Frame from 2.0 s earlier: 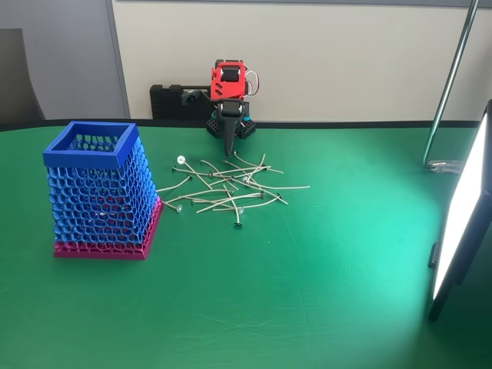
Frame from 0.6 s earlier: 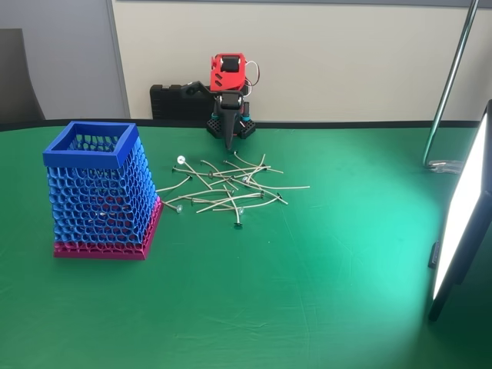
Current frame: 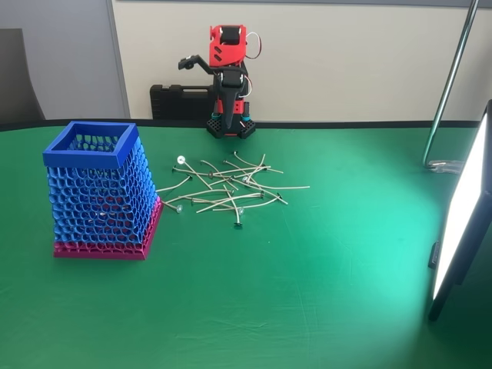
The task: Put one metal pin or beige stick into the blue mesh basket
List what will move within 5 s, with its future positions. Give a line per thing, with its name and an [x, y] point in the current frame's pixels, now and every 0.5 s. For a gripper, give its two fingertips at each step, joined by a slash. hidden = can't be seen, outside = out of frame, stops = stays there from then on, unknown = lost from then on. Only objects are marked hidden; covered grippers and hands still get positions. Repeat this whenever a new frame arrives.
gripper: [228, 129]/[228, 129] [219, 132]/[219, 133] [219, 138]/[219, 138] [227, 148]/[227, 148] [230, 160]/[235, 162] [232, 161]/[240, 165] [227, 163]/[235, 168] [224, 169]/[234, 174] [224, 173]/[235, 178] [228, 176]/[240, 182] [228, 178]/[238, 182]

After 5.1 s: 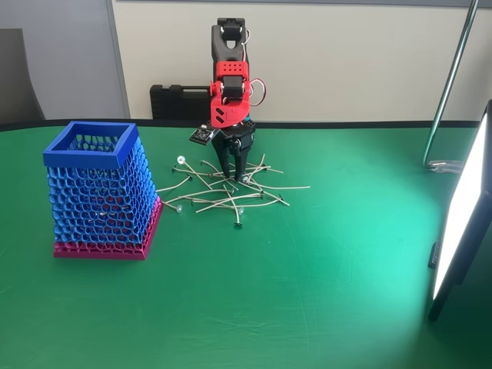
beige stick with metal base: [264, 191] [263, 191] [259, 183] [259, 183] [259, 174] [258, 149] [248, 113] [214, 62] [166, 33] [122, 50] [78, 68]
gripper: [228, 178]/[237, 182] [228, 181]/[235, 184] [229, 181]/[229, 181] [229, 181]/[229, 181] [229, 173]/[229, 174] [229, 152]/[229, 152] [222, 123]/[222, 123] [192, 78]/[192, 77] [150, 60]/[150, 59] [106, 70]/[105, 70] [76, 96]/[76, 96]

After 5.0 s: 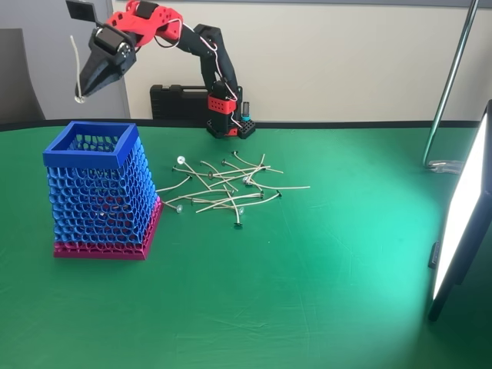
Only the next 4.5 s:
beige stick with metal base: [78, 68] [125, 126] [172, 185] [200, 211] stops
gripper: [76, 96]/[76, 96] [67, 95]/[66, 95] [72, 103]/[67, 88] [81, 77]/[80, 76] [134, 35]/[134, 35] [190, 25]/[190, 25] [221, 51]/[221, 50] [229, 94]/[229, 94] [229, 141]/[229, 141] [228, 157]/[228, 157]

